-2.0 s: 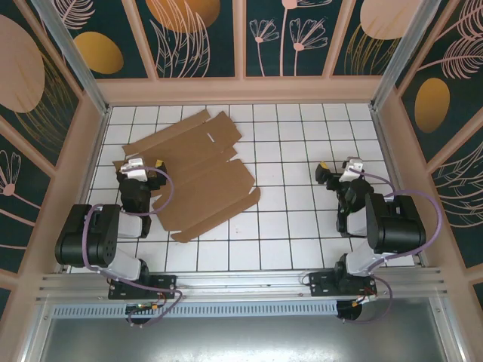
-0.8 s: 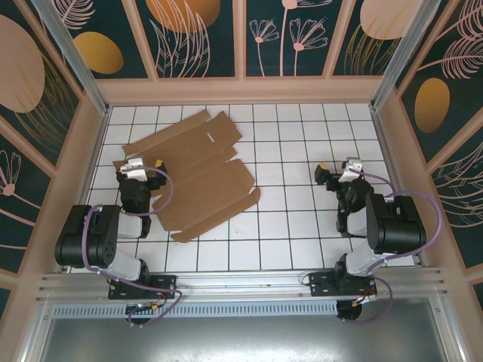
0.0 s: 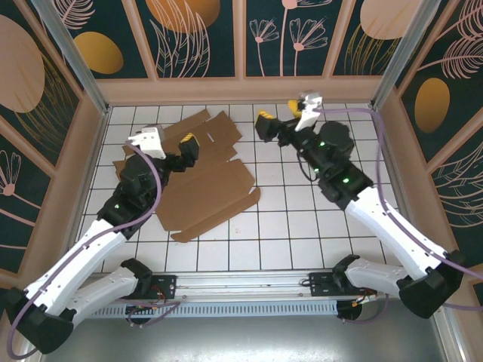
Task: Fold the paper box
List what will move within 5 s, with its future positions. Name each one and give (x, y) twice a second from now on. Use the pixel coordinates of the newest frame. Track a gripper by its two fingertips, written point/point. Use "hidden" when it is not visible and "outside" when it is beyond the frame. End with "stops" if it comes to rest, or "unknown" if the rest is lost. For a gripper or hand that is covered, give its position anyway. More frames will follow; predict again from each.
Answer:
brown cardboard box: (189, 173) (189, 173) (189, 173) (189, 172) (228, 160) (245, 158) (255, 155) (260, 159) (257, 170) stops
robot's left gripper: (160, 137)/(190, 135) (179, 172)/(201, 166) (184, 183)/(185, 183) (181, 189)/(182, 189) (202, 166)/(203, 166) (214, 157)/(214, 157) (218, 186)/(219, 186) (212, 169)/(212, 169) (202, 151)/(203, 150) (214, 160)/(214, 160) (216, 162)/(216, 162)
robot's right gripper: (261, 112)/(289, 104) (241, 151)/(264, 150) (242, 173)/(246, 172) (245, 179)/(245, 179) (240, 208)/(241, 208) (254, 155)/(266, 154) (268, 163)/(269, 163) (265, 181)/(267, 182) (263, 167)/(275, 169) (306, 160)/(321, 168) (302, 166)/(308, 171)

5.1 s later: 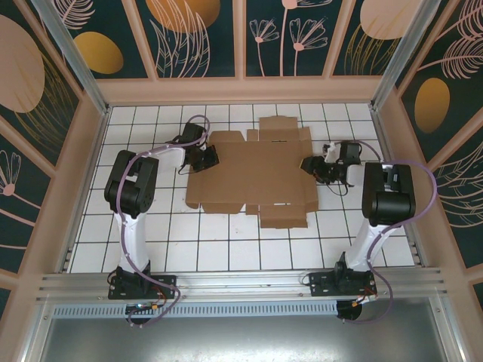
brown cardboard box: (256, 173) (254, 171) (253, 166) (242, 165) (235, 169) (239, 169) (247, 168) (253, 167) (256, 168) stops
robot's left gripper: (216, 162)/(217, 162) (216, 161)/(217, 161) (231, 167)/(232, 167) (236, 170)/(236, 170) (239, 173)/(240, 173) (235, 171)/(235, 171) (232, 170)/(232, 170) stops
robot's right gripper: (299, 166)/(305, 171) (297, 167)/(298, 168) (295, 153)/(296, 153) (256, 141)/(264, 140) (227, 156)/(236, 155) (242, 147)/(251, 146) (276, 140)/(281, 138) (292, 152)/(293, 150) (275, 151)/(277, 148) (313, 149)/(332, 152) (305, 173)/(317, 179)

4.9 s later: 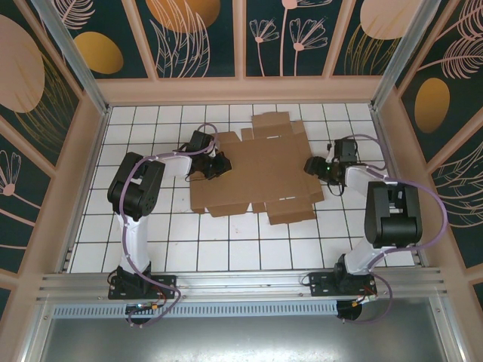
brown cardboard box: (258, 170) (255, 168) (242, 166) (232, 172) (227, 179) (227, 179) (227, 176) (225, 178) stops
robot's left gripper: (229, 169)/(230, 168) (229, 169)/(230, 169) (230, 179)/(231, 178) (214, 141)/(221, 135) (224, 136)/(230, 126) (228, 137)/(232, 130) (230, 134)/(230, 134) (219, 136)/(219, 136) (213, 133)/(213, 133) (202, 139)/(202, 139) (206, 146)/(207, 146)
robot's right gripper: (308, 167)/(321, 173) (307, 175)/(309, 176) (289, 153)/(291, 152) (270, 149)/(271, 148) (262, 148)/(263, 147) (259, 150)/(260, 149) (253, 161)/(259, 145) (242, 175)/(243, 174) (237, 209)/(237, 209) (247, 198)/(247, 198) (257, 192)/(257, 192)

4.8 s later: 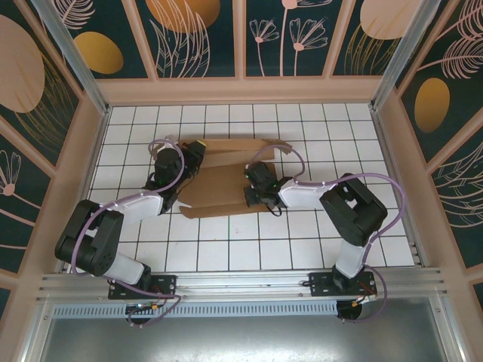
robot's right gripper: (254, 193)/(254, 193) (263, 195)/(268, 194) (268, 162)/(282, 161) (258, 151)/(270, 154) (252, 146)/(258, 150) (273, 149)/(279, 151) (273, 165)/(274, 165) (279, 155)/(282, 156) (278, 158)/(280, 160) (266, 153)/(268, 155) (254, 154)/(257, 157)

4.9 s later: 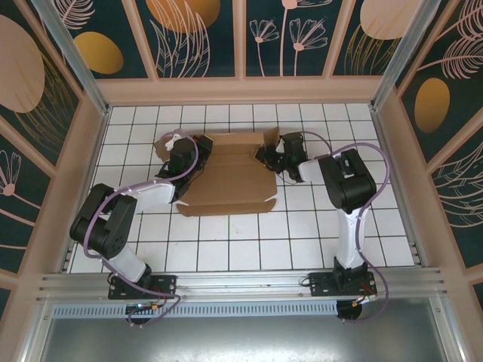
brown cardboard box: (223, 170) (224, 169) (224, 169) (224, 169) (221, 168) (216, 169) (214, 167) (212, 165) (212, 164) (214, 168) (217, 172)
robot's left gripper: (209, 140)/(209, 139) (208, 139)/(209, 139) (208, 138)/(208, 137) (210, 136)/(210, 136) (207, 134)/(207, 134) (204, 131)/(204, 131) (203, 129)/(203, 128) (206, 125)/(206, 124) (206, 124)/(206, 124) (206, 120)/(206, 119) (206, 125)/(206, 125)
robot's right gripper: (255, 155)/(258, 158) (258, 155)/(263, 159) (297, 153)/(301, 155) (306, 134)/(312, 137) (281, 144)/(287, 145) (271, 147)/(276, 147) (267, 146)/(271, 146) (263, 141)/(268, 141) (254, 142)/(263, 139) (269, 133)/(277, 134) (268, 141)/(275, 142)

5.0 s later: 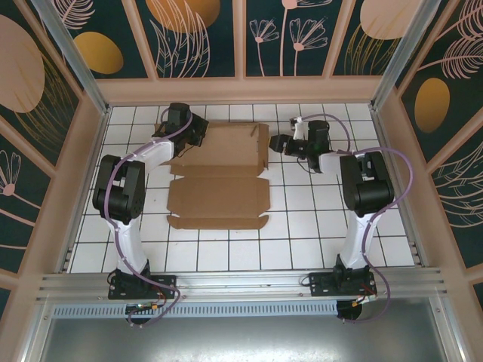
brown cardboard box: (217, 172) (215, 174) (214, 177) (214, 178) (214, 179) (214, 178) (217, 176) (223, 177) stops
robot's left gripper: (206, 125)/(206, 125) (209, 130)/(209, 130) (210, 131)/(210, 131) (210, 140)/(210, 140) (210, 140)/(210, 139) (209, 139)/(210, 139) (209, 139)/(209, 139) (212, 144)/(212, 143) stops
robot's right gripper: (268, 141)/(276, 142) (266, 153)/(275, 153) (262, 158)/(273, 155) (268, 162)/(280, 158) (262, 176)/(276, 167) (255, 165)/(267, 157) (260, 158)/(268, 154) (263, 152)/(268, 150) (265, 147)/(266, 146) stops

